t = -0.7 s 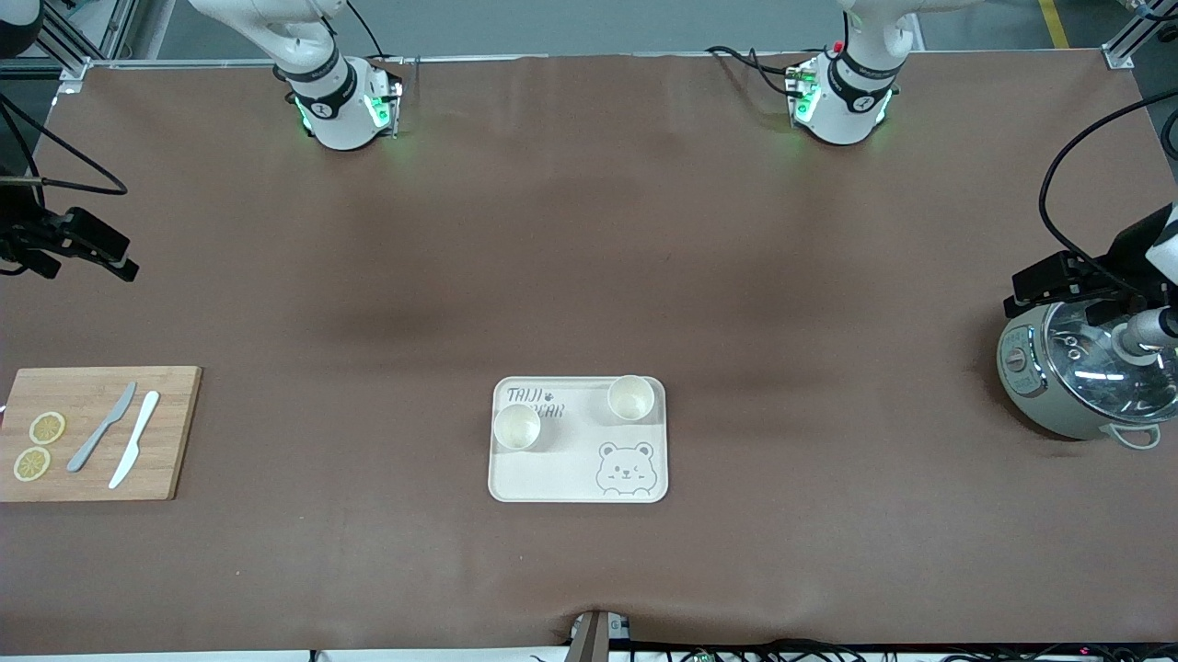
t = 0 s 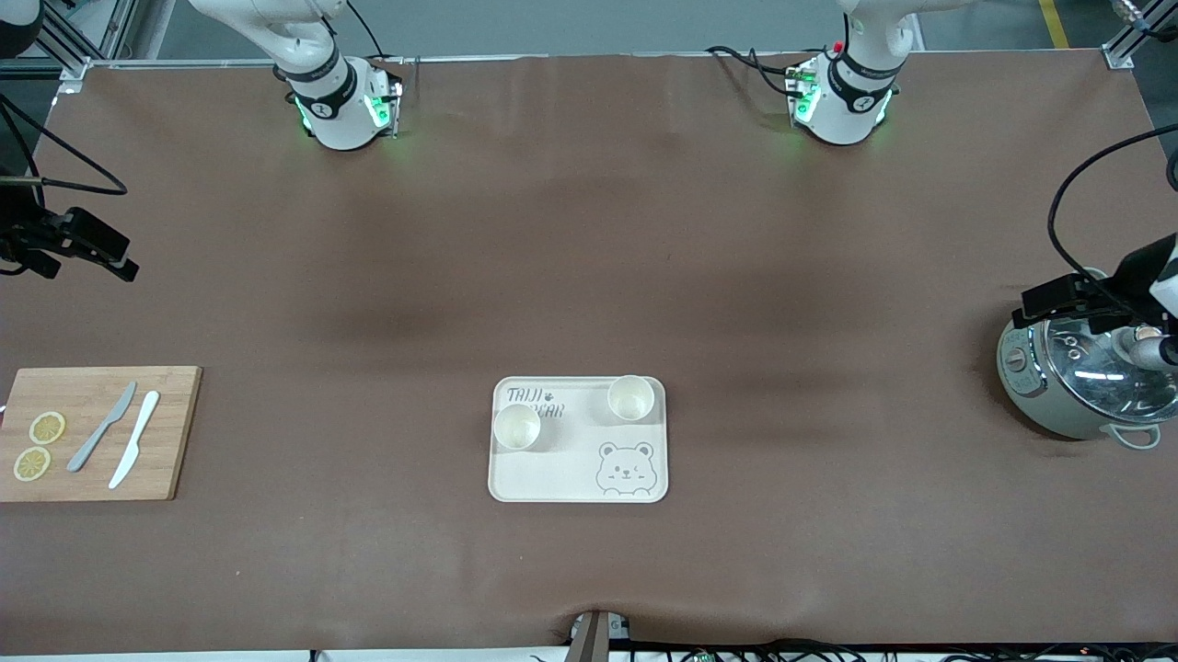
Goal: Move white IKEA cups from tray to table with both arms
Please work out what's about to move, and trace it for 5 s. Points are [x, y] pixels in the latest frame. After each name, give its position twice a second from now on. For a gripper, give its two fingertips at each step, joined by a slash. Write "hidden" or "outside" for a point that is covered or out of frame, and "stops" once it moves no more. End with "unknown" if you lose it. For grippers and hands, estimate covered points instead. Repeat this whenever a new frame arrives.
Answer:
white cup: [630, 397] [630, 397] [630, 397] [630, 397] [630, 397] [630, 397] [630, 397] [630, 397] [693, 374] [762, 348] [835, 321]
robot's left gripper: [1018, 321]/[1089, 326] [1000, 295]/[1069, 313] [786, 313]/[851, 328] [689, 377]/[750, 387] [649, 407]/[704, 418] [635, 409]/[686, 418] [630, 404]/[681, 413] [632, 403]/[674, 406] [647, 405]/[653, 405] [697, 390]/[699, 391] [856, 329]/[858, 329]
robot's right gripper: [61, 273]/[133, 276] [57, 274]/[129, 277] [74, 282]/[145, 284] [170, 329]/[234, 327] [269, 358]/[325, 364] [357, 375]/[411, 385] [419, 402]/[469, 419] [454, 415]/[502, 435] [472, 416]/[516, 434] [499, 421]/[508, 424] [494, 429]/[496, 430]

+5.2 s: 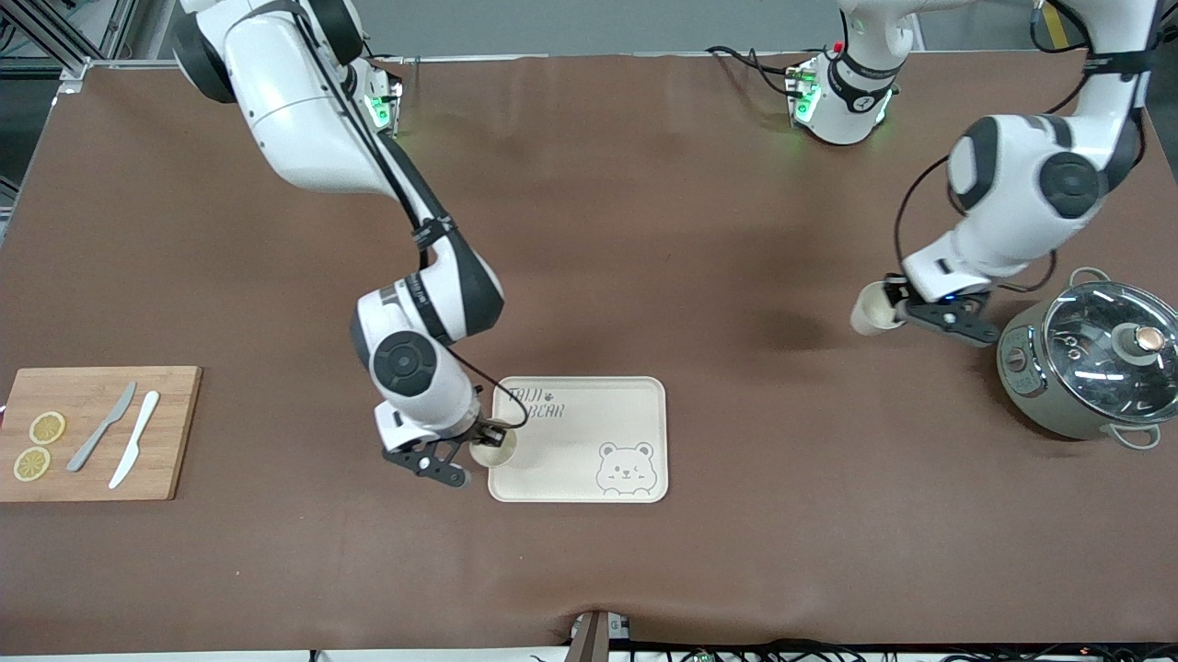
white cup: [491, 443] [406, 475] [334, 485] [276, 487] stops
white cup: [876, 309] [920, 322] [900, 348] [904, 351] hidden hidden [904, 351] stops
robot's left gripper: [898, 320]/[900, 320] [940, 334]/[942, 335] [918, 361]/[920, 362] [918, 356]/[951, 374] [957, 353]/[1012, 378] [840, 381]/[900, 391] [943, 254]/[1024, 266] [1021, 217]/[1108, 232] [1014, 217]/[1099, 232] [1036, 211]/[1123, 225] [1037, 210]/[1124, 224]
robot's right gripper: [477, 437]/[478, 437] [389, 469]/[391, 469] [312, 485]/[313, 485] [252, 488]/[253, 488] [246, 483]/[248, 483] [246, 481]/[260, 481] [223, 481]/[273, 482] [178, 487]/[235, 488] [104, 440]/[167, 448] [55, 366]/[124, 377] [41, 306]/[111, 318]

